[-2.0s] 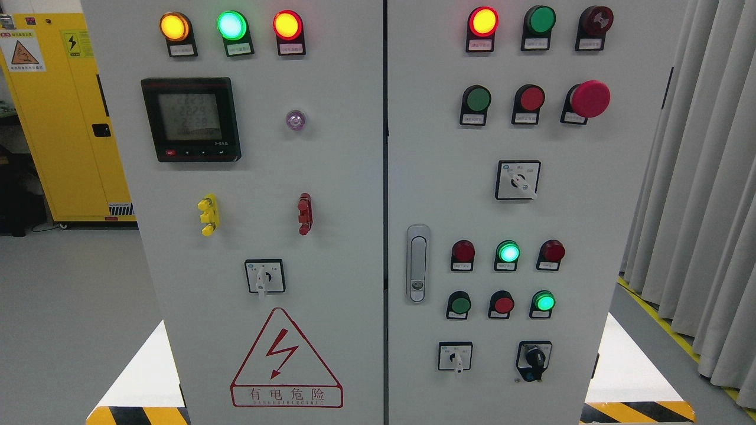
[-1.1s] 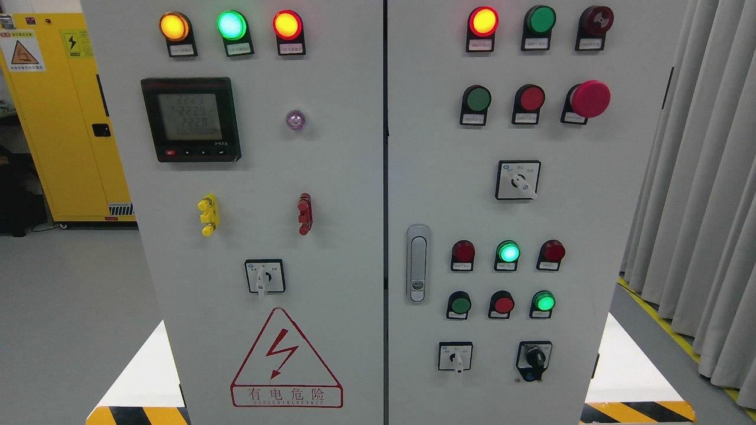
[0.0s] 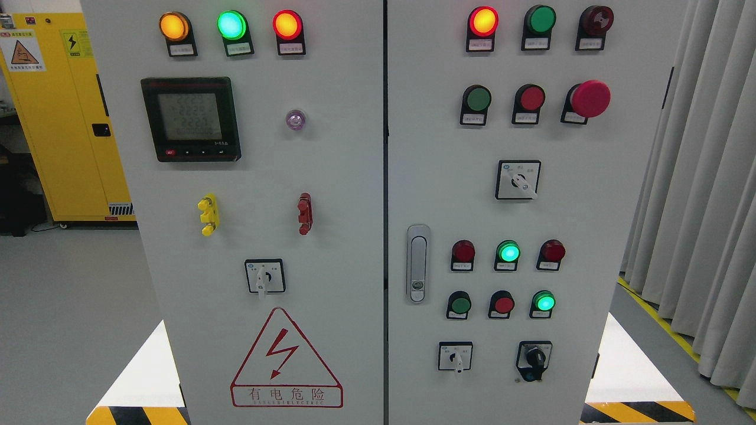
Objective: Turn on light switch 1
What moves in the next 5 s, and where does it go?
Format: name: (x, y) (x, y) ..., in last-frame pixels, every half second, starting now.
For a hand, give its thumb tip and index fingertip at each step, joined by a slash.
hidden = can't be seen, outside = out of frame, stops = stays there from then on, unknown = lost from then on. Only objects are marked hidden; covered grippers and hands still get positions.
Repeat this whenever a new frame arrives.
gray robot hand: outside outside outside outside outside (251, 372)/(239, 377) (261, 345)/(247, 352) (263, 328)/(248, 335) (263, 317)/(248, 324) (266, 307)/(251, 314) (268, 300)/(252, 306)

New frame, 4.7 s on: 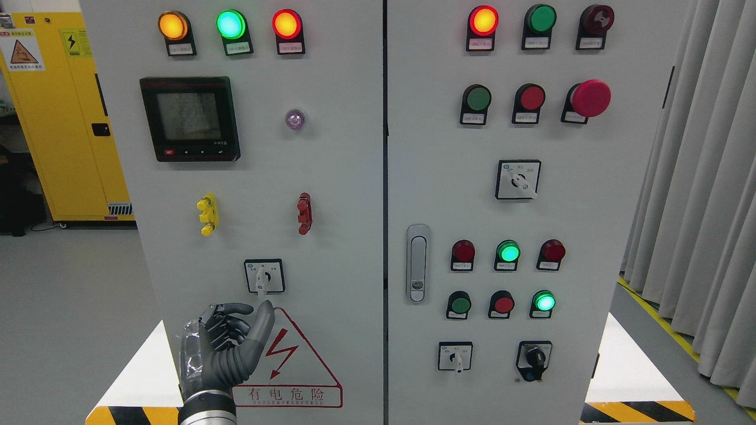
gray robot hand: (267, 303)/(252, 309) (268, 298)/(253, 304) (269, 292)/(255, 299) (269, 287)/(256, 295) (270, 285)/(256, 293) (270, 282)/(256, 291) stops

